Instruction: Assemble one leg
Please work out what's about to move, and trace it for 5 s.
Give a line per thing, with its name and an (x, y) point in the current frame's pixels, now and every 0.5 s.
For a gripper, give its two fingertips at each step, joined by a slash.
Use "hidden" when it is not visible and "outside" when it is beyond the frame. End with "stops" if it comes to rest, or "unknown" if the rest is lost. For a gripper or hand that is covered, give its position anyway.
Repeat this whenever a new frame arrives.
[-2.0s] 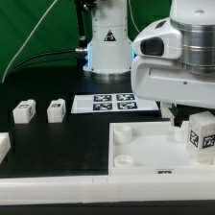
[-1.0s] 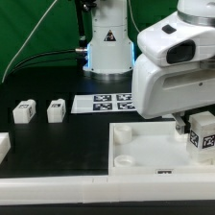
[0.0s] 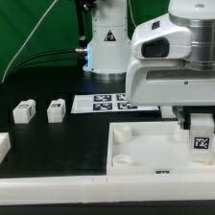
gripper: (190, 128)/(212, 128) (195, 125)/outside (200, 123)/(213, 133) (202, 123)/(213, 134) (188, 120)/outside (181, 128)/outside (180, 134)/outside (191, 131)/(210, 127) (192, 130)/(213, 128) (198, 126)/outside (202, 125)/outside

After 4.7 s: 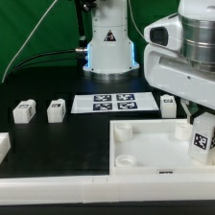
white table leg with tags: (204, 140) (204, 141) (203, 141) (203, 142) (203, 142) (203, 142) (203, 142) (205, 142) (206, 142) (208, 142) (205, 143)
gripper: (199, 125)/outside (203, 125)/outside (196, 121)/outside (185, 122)/outside (183, 130)/outside (184, 133)/outside (196, 130)/outside (196, 129)/outside (201, 125)/outside (207, 123)/outside (202, 118)/outside

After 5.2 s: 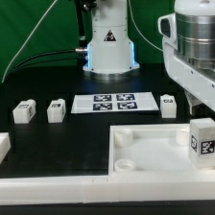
white square tabletop: (162, 152) (162, 152) (162, 152) (162, 152) (162, 152) (162, 150) (163, 148) (163, 146) (162, 152) stops
gripper: (201, 118)/outside (188, 125)/outside (183, 133)/outside (192, 133)/outside (196, 132)/outside (198, 130)/outside (202, 127)/outside (206, 127)/(213, 139) (207, 125)/(210, 142) (201, 122)/outside (189, 126)/outside

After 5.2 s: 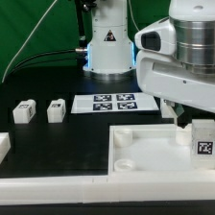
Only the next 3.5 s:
white square tabletop: (162, 152) (162, 152) (162, 152) (162, 152) (161, 152) (161, 152) (162, 149) (163, 146)
gripper: (185, 128)/outside (181, 135)/outside (179, 138)/outside (182, 135)/outside (191, 135)/(212, 134) (192, 133)/(213, 136) (201, 131)/outside (207, 130)/(213, 142)

